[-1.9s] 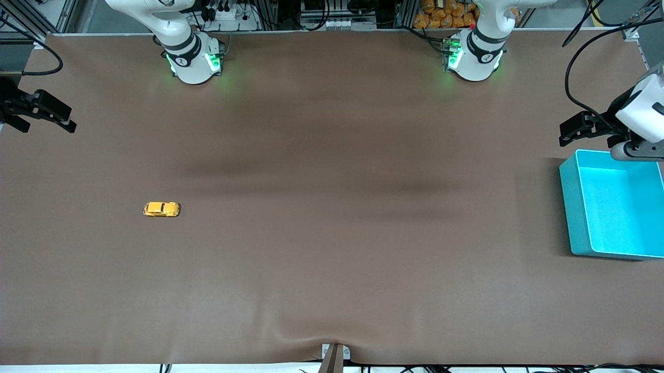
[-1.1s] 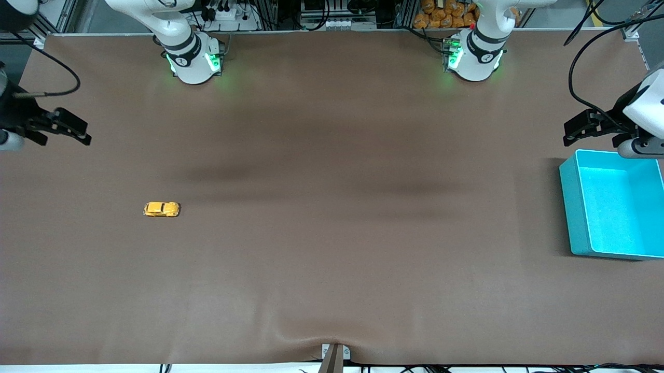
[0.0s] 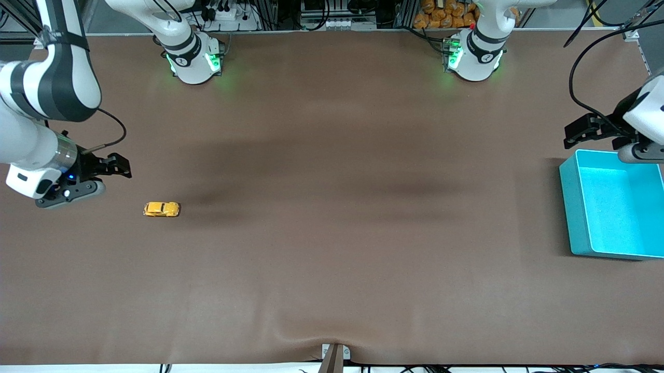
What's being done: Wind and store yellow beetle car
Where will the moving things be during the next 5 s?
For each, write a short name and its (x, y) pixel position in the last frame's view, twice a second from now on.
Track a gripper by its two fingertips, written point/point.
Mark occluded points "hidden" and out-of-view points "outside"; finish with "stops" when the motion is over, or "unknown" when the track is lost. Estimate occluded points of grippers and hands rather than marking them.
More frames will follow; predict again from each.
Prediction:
robot's right gripper: (103, 183)/(129, 175) (114, 194)/(138, 181) (119, 213)/(137, 190) (131, 226)/(143, 202) (140, 222)/(149, 200) (145, 220)/(150, 201) (149, 219)/(154, 200) (155, 217)/(160, 198) stops

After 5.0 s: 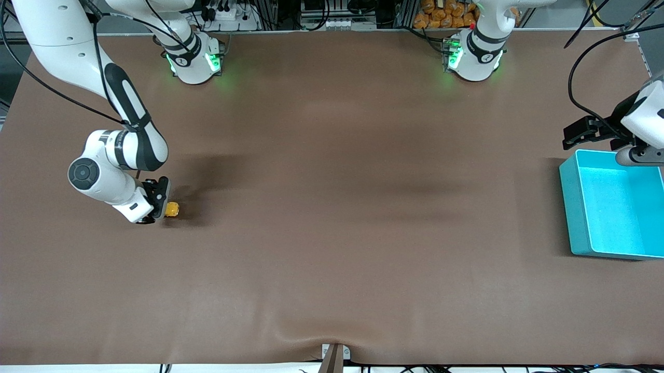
yellow beetle toy car: (162, 209) (160, 209) (155, 209) (151, 209) (144, 209) (135, 210) (125, 210) (116, 210) stops
robot's right gripper: (159, 216)/(162, 201) (159, 215)/(161, 202) (154, 214)/(156, 202) (148, 215)/(150, 203) (141, 215)/(144, 203) (132, 216)/(135, 204) (121, 216)/(124, 203) (111, 215)/(114, 203) (103, 215)/(106, 203) (96, 216)/(99, 203) (94, 217)/(98, 202)

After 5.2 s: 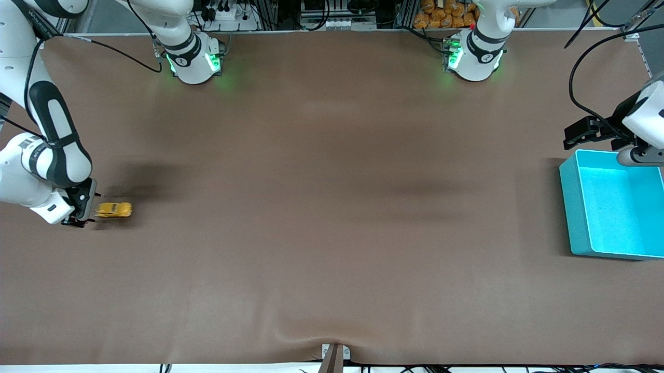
yellow beetle toy car: (114, 210) (205, 204) (296, 197) (387, 191) (403, 189) (412, 188) stops
robot's left gripper: (567, 146)/(611, 146) (567, 146)/(611, 146) (570, 146)/(614, 146) (571, 146)/(614, 146) (570, 148)/(612, 145) (565, 149)/(607, 145) (539, 158)/(575, 145) (504, 185)/(522, 155) (474, 196)/(476, 164) (439, 195)/(437, 165) (423, 196)/(420, 168)
robot's right gripper: (92, 220)/(97, 197) (86, 221)/(92, 195) (82, 220)/(88, 194) (78, 219)/(83, 191) (70, 215)/(77, 187) (59, 215)/(72, 185) (56, 216)/(81, 184) (52, 205)/(92, 184) (41, 167)/(85, 160) (50, 143)/(91, 147) (34, 118)/(76, 122)

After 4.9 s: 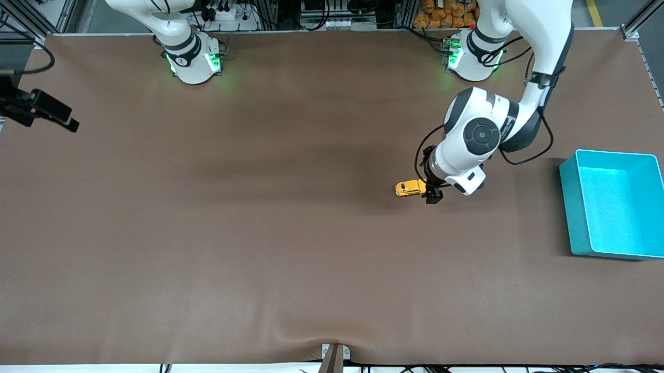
yellow beetle toy car: (412, 188) (412, 188) (412, 188) (412, 188) (412, 188) (412, 187) (424, 195) (464, 202) (530, 202) (589, 195) (621, 187)
robot's left gripper: (425, 195)/(423, 166) (414, 201)/(412, 174) (412, 202)/(409, 176) (414, 202)/(412, 176) (411, 198)/(410, 173) (412, 193)/(411, 178) (414, 196)/(413, 183) (463, 210)/(463, 196) (525, 211)/(529, 197) (592, 199)/(601, 188) (616, 184)/(629, 177)
robot's right gripper: (34, 124)/(76, 128) (25, 111)/(65, 117) (30, 113)/(72, 117) (32, 117)/(74, 120) (36, 120)/(77, 123) (35, 123)/(77, 125) (36, 124)/(78, 126) (37, 124)/(79, 127) (47, 130)/(89, 131) (48, 126)/(90, 127) (50, 122)/(91, 123)

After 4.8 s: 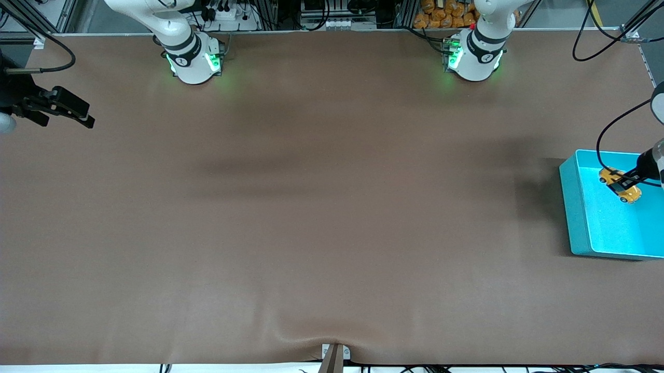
yellow beetle toy car: (619, 185) (624, 188) (618, 198) (613, 200) (608, 202) stops
robot's left gripper: (614, 187)/(626, 179) (619, 187)/(633, 182) (612, 197)/(626, 194) (610, 199)/(624, 196) (606, 200)/(628, 196) (614, 207)/(645, 201) (633, 208)/outside (640, 201)/outside (613, 188)/(661, 189) (573, 168)/(619, 169) (546, 146)/(589, 150)

